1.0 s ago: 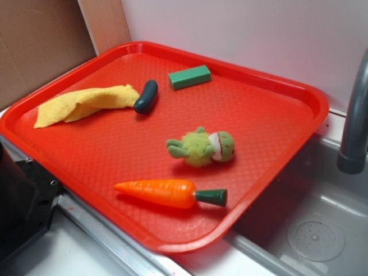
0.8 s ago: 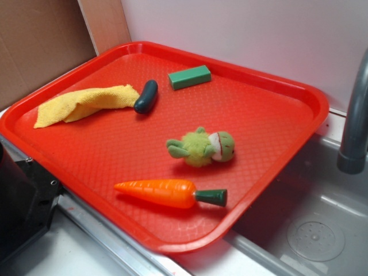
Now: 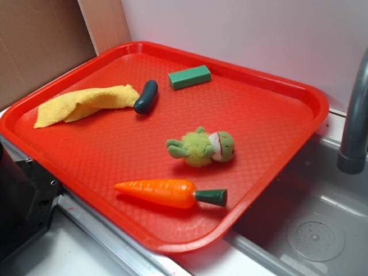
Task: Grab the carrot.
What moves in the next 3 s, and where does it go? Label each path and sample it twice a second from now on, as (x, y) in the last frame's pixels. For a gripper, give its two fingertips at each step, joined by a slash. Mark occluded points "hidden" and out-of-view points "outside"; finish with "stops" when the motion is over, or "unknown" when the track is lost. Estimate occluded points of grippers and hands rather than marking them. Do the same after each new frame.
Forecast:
orange toy carrot: (171, 194) (171, 194) (171, 194) (171, 194) (170, 193) (160, 186) (132, 146)
green plush frog: (201, 147) (201, 147) (201, 147) (202, 147) (203, 145) (211, 143) (212, 143)
robot's right gripper: outside (27, 17)/(38, 29) (102, 73)/(104, 104) (155, 145)/(160, 187) (178, 190)/(177, 234) (190, 190)/(191, 219) (152, 152)/(163, 176)

